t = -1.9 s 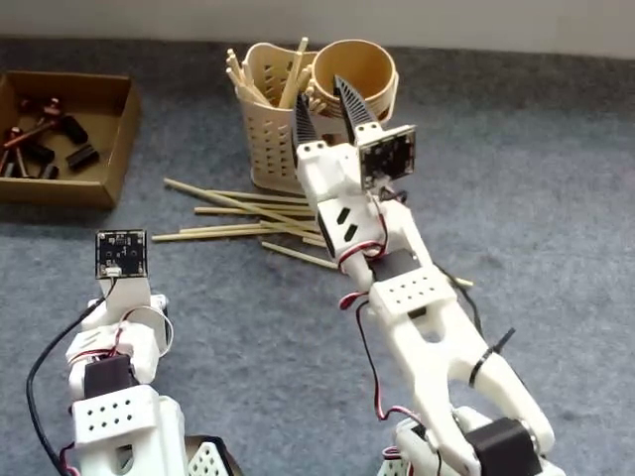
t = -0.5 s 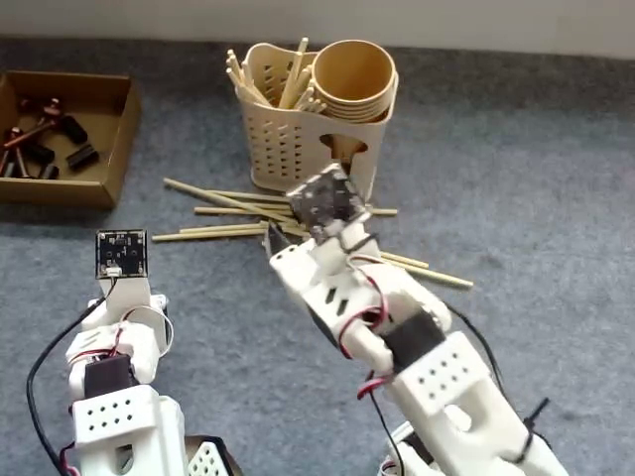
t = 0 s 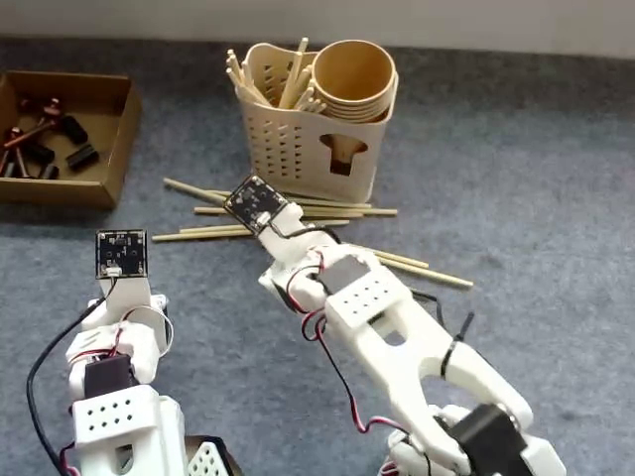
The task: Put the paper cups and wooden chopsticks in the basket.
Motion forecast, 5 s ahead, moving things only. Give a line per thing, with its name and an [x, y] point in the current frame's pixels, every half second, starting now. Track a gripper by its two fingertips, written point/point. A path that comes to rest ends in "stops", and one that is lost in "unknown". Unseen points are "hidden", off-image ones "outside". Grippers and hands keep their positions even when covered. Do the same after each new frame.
wooden chopstick: [347, 270] [347, 270] [347, 270] [348, 281] [350, 301] [352, 308] [355, 316] [354, 324] [325, 313] [310, 265] [298, 210]
right gripper: [280, 260]/[306, 239] [283, 262]/[306, 243] [284, 261]/[304, 245] [289, 262]/[302, 251] [295, 267]/[301, 261] [297, 274]/[303, 268] [299, 280]/[305, 274] [300, 265]/[306, 260] [297, 243]/[305, 239] [295, 193]/[305, 189] [294, 136]/[306, 132]

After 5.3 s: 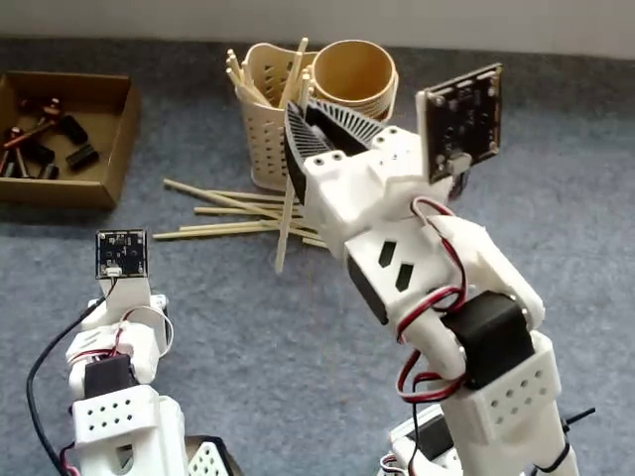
wooden chopstick: [292, 177] [288, 120] [299, 84] [314, 53] [321, 35] [301, 73] [292, 104] [288, 118] stops
right gripper: [293, 102]/[307, 98] [304, 48]/[323, 49] [321, 25]/[338, 27] [338, 11]/[353, 12] [347, 0]/[360, 0] [311, 13]/[325, 13] [275, 50]/[292, 42] [288, 60]/[328, 40] [297, 88]/[331, 71] [305, 184]/[340, 167] [308, 248]/[340, 230]

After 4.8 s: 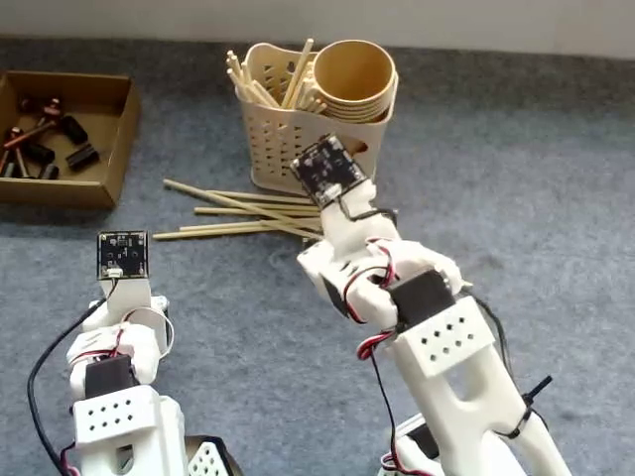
wooden chopstick: [344, 244] [344, 244] [344, 244] [345, 247] [347, 249] [348, 254] [345, 265] [334, 272] [319, 262] [296, 223] [270, 144]
wooden chopstick: [388, 262] [388, 262] [388, 262] [388, 264] [388, 266] [389, 268] [385, 279] [376, 297] stops
right gripper: [309, 240]/[342, 223] [308, 260]/[335, 240] [309, 254]/[332, 235] [310, 254]/[332, 236] [312, 254]/[332, 237] [315, 255]/[330, 241] [317, 257]/[326, 247] [314, 256]/[321, 250] [305, 245]/[313, 240] [288, 203]/[297, 201] [264, 129]/[277, 126]

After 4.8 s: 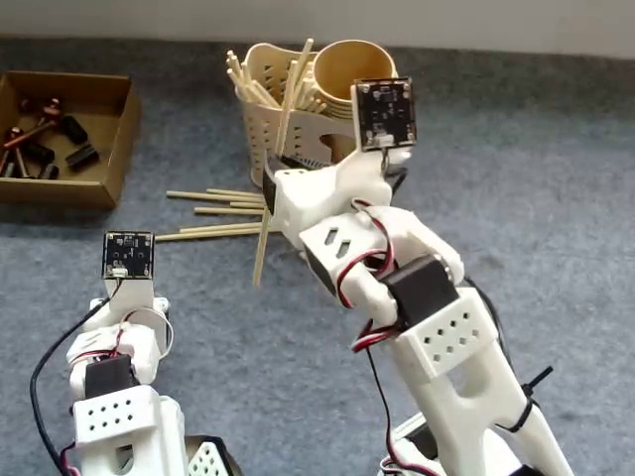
wooden chopstick: [275, 175] [263, 99] [294, 54] [309, 50] [308, 63] [301, 80] [293, 98] [285, 115] stops
right gripper: [270, 155]/[282, 152] [255, 89]/[271, 86] [296, 35]/[311, 36] [312, 28]/[326, 29] [307, 44]/[322, 45] [307, 87]/[320, 87] [308, 136]/[319, 136] [309, 185]/[318, 185] [331, 225]/[339, 224] [358, 263]/[365, 261] [382, 306]/[389, 303]

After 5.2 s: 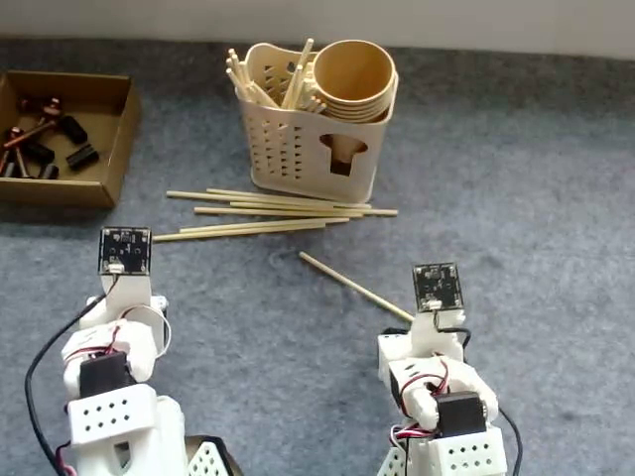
wooden chopstick: [239, 232] [239, 232] [239, 232] [239, 232] [239, 232] [239, 232] [239, 232] [239, 232] [239, 232] [238, 234] [234, 246]
left gripper: [132, 310]/[140, 310] [130, 305]/[138, 307] [142, 292]/[150, 295] [159, 259]/[166, 267] [177, 236]/[179, 254] [191, 229]/[193, 248] [201, 224]/[203, 243] [200, 226]/[201, 244] [189, 226]/[192, 243] [179, 228]/[184, 244] [181, 254]/[183, 262]

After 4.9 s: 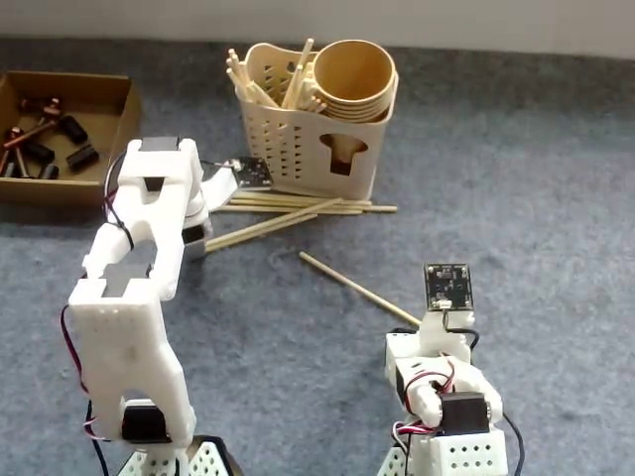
wooden chopstick: [234, 241] [234, 267] [234, 288] [232, 288] [232, 293] [232, 297] [232, 292] [230, 286] [225, 269] [221, 240] [221, 184]
wooden chopstick: [260, 226] [262, 260] [263, 288] [263, 288] [263, 293] [264, 299] stops
left gripper: [182, 249]/[184, 257] [179, 274]/[181, 284] [181, 290]/[184, 304] [205, 273]/[210, 292] [217, 271]/[222, 291] [219, 278]/[224, 296] [219, 290]/[224, 300] [220, 285]/[223, 292] [218, 267]/[221, 274] [214, 239]/[218, 246] [212, 187]/[218, 192]

